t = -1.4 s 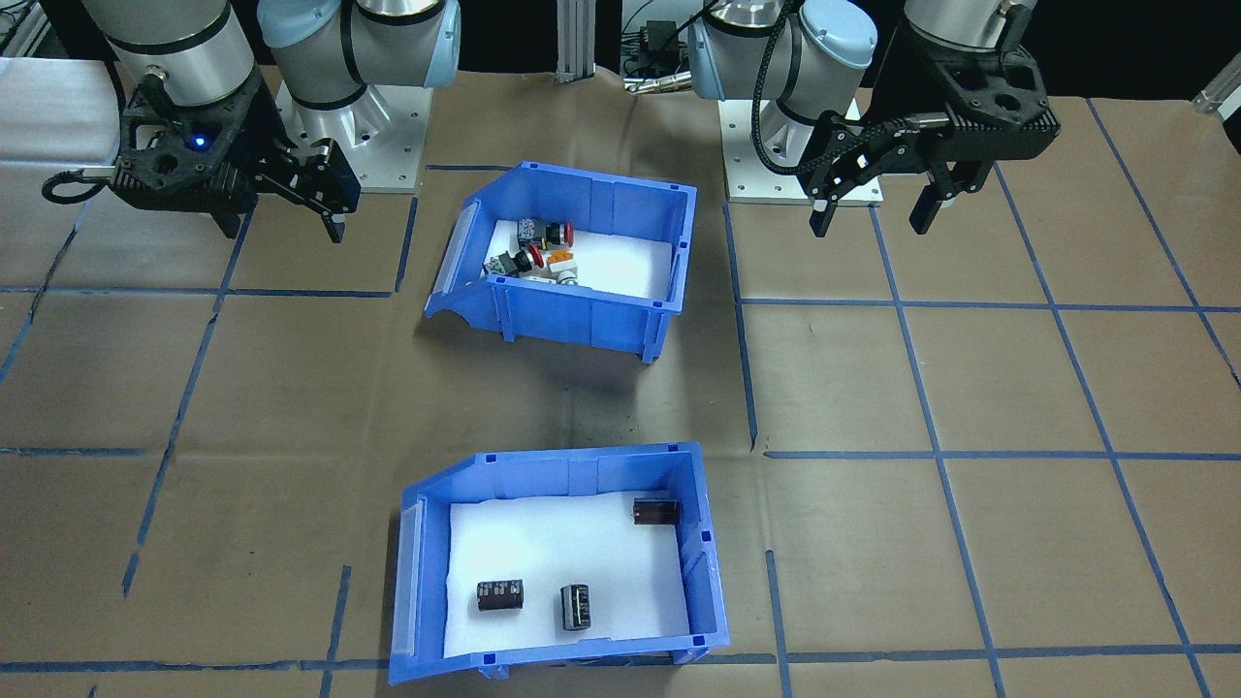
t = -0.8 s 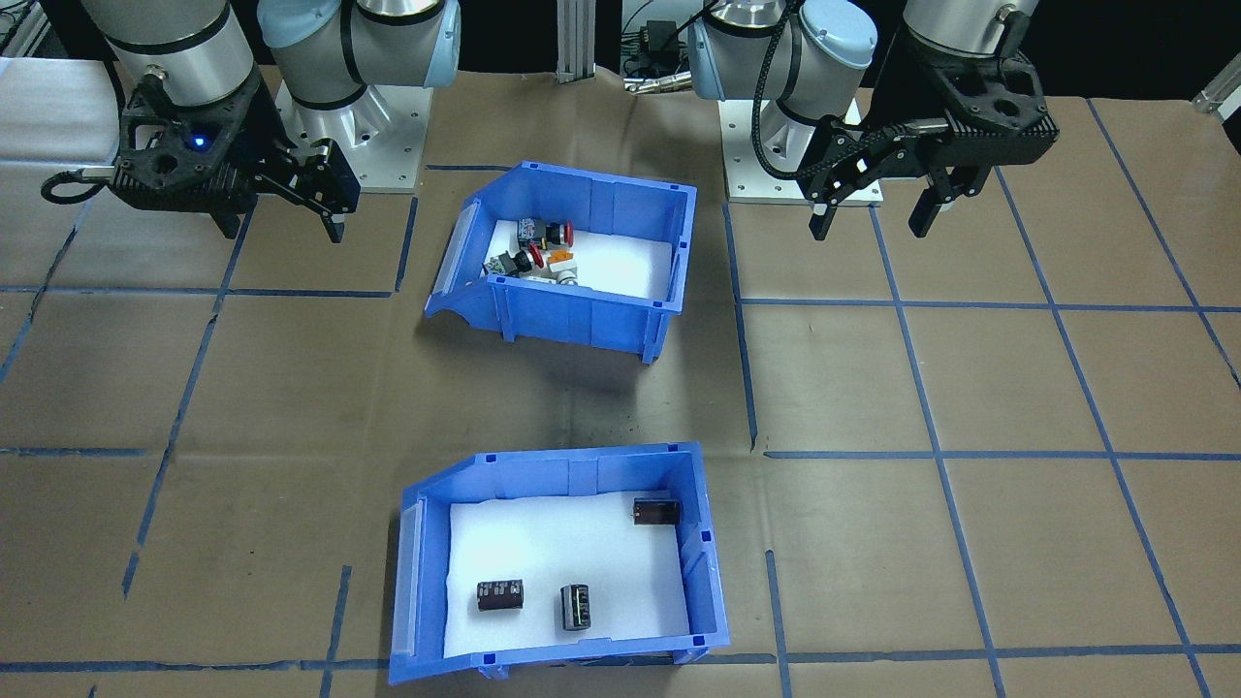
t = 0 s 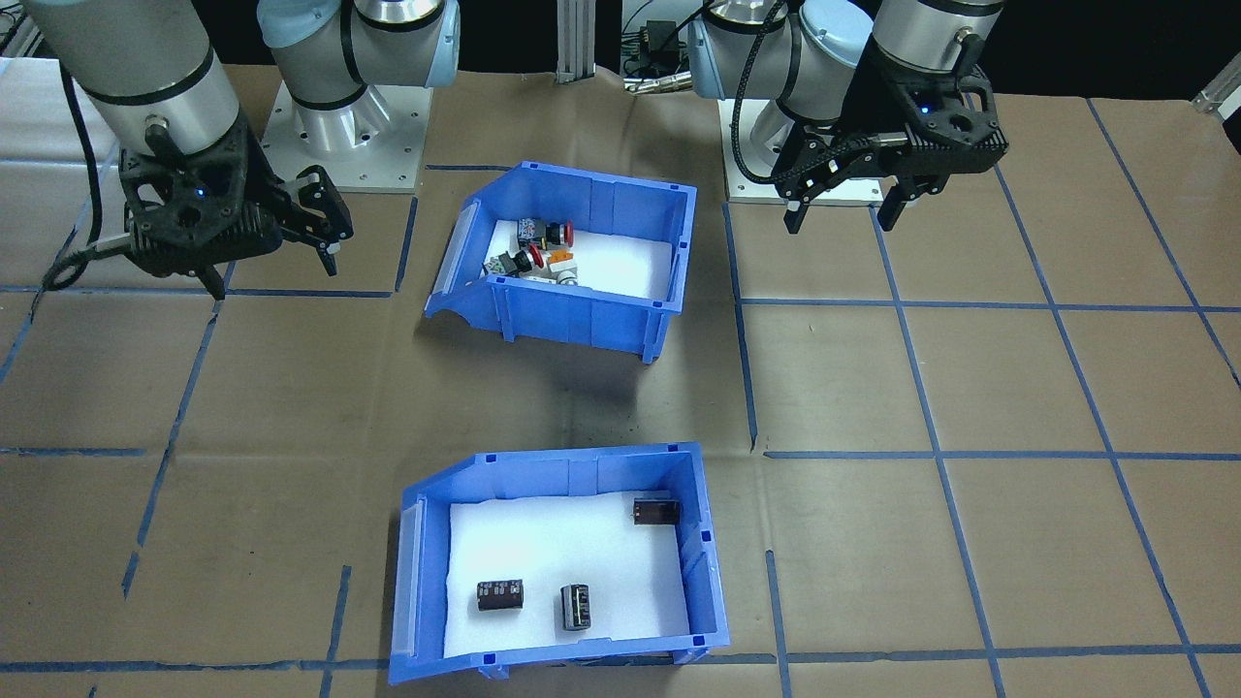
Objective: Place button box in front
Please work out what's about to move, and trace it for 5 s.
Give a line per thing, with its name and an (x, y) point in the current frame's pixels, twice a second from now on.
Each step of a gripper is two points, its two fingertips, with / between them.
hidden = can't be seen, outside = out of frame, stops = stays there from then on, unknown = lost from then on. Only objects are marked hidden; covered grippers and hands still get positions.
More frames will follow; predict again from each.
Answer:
blue bin with push buttons: (568, 262) (568, 262) (568, 262) (568, 262) (569, 261) (571, 261) (572, 260) (613, 300) (661, 348) (680, 409) (635, 499)
blue bin with black capacitors: (560, 560) (560, 560) (560, 560) (560, 560) (559, 563) (558, 566) (557, 570) (436, 576) (293, 584) (189, 558) (168, 461)
left gripper: (332, 273)/(219, 299) (416, 340)/(339, 368) (500, 407)/(458, 437) (585, 474)/(578, 506) (591, 486)/(587, 512) (590, 493)/(587, 513) (590, 501)/(587, 514) (465, 506)/(461, 518) (318, 511)/(311, 522) (205, 481)/(197, 492) (165, 380)/(158, 388)
right gripper: (793, 233)/(886, 229) (733, 212)/(799, 204) (673, 192)/(712, 178) (614, 172)/(625, 153) (609, 183)/(617, 166) (609, 196)/(615, 183) (609, 209)/(613, 199) (644, 243)/(649, 233) (687, 281)/(692, 271) (703, 331)/(709, 321) (664, 408)/(671, 399)

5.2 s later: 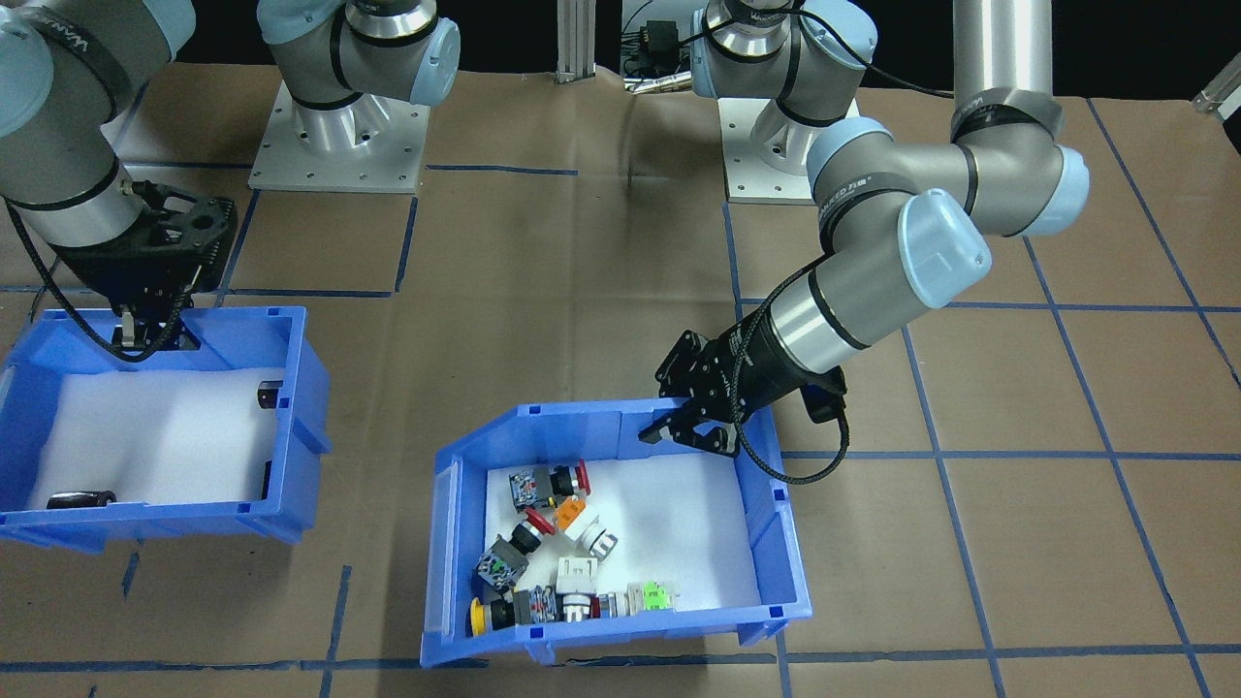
blue bin with push buttons: (619, 531) (585, 535) (551, 540) (526, 544) (535, 549) stops
blue bin with black capacitors: (161, 427) (171, 408) (180, 389) (191, 371) (202, 353) (228, 333) (297, 308) (386, 301) (460, 302) (508, 309) (520, 312)
left gripper: (151, 343)/(143, 351) (164, 325)/(157, 333) (178, 307)/(170, 315) (191, 289)/(184, 297) (208, 273)/(201, 280) (238, 254)/(230, 262) (309, 231)/(301, 237) (405, 228)/(401, 235) (484, 233)/(482, 241) (535, 242)/(534, 250) (543, 239)/(542, 263)
right gripper: (650, 436)/(657, 427) (622, 446)/(630, 436) (594, 456)/(602, 446) (576, 467)/(582, 452) (595, 485)/(593, 442) (624, 485)/(617, 429) (690, 428)/(685, 407) (744, 286)/(798, 285) (784, 196)/(878, 203) (807, 193)/(903, 199) (815, 212)/(913, 217)

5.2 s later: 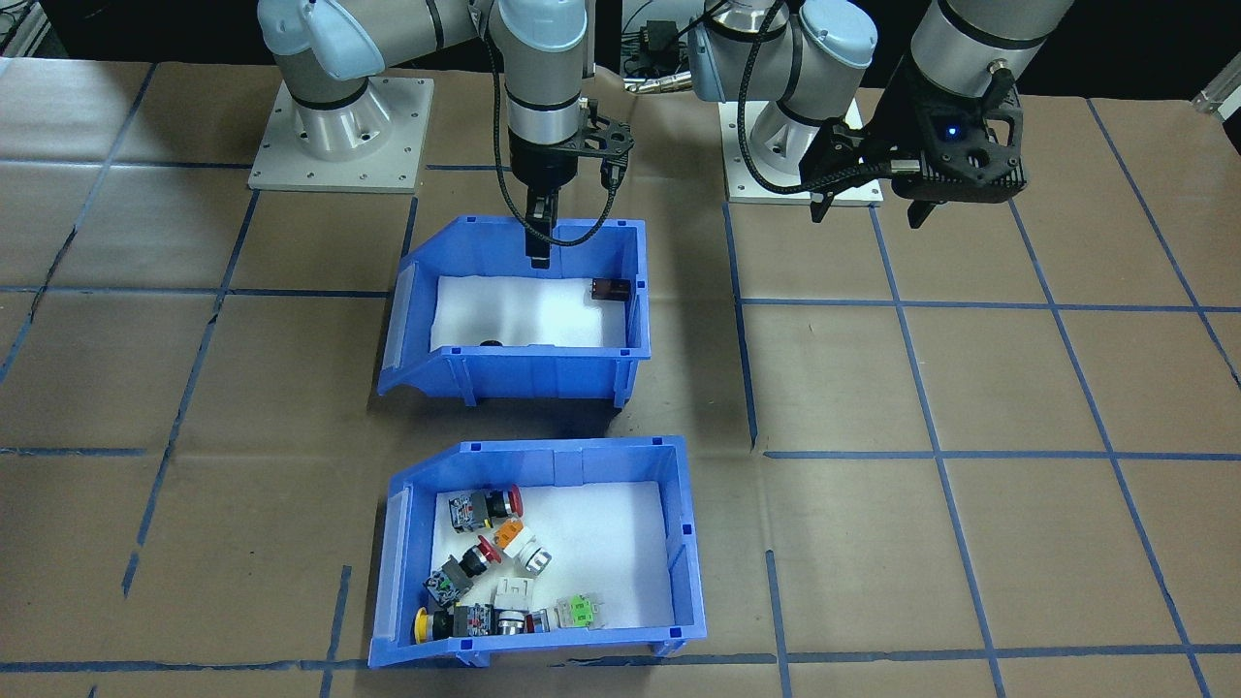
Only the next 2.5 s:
left gripper: (541, 237)/(539, 268) (497, 226)/(463, 272) (452, 225)/(390, 274) (403, 245)/(325, 271) (355, 264)/(259, 268) (318, 279)/(209, 266)

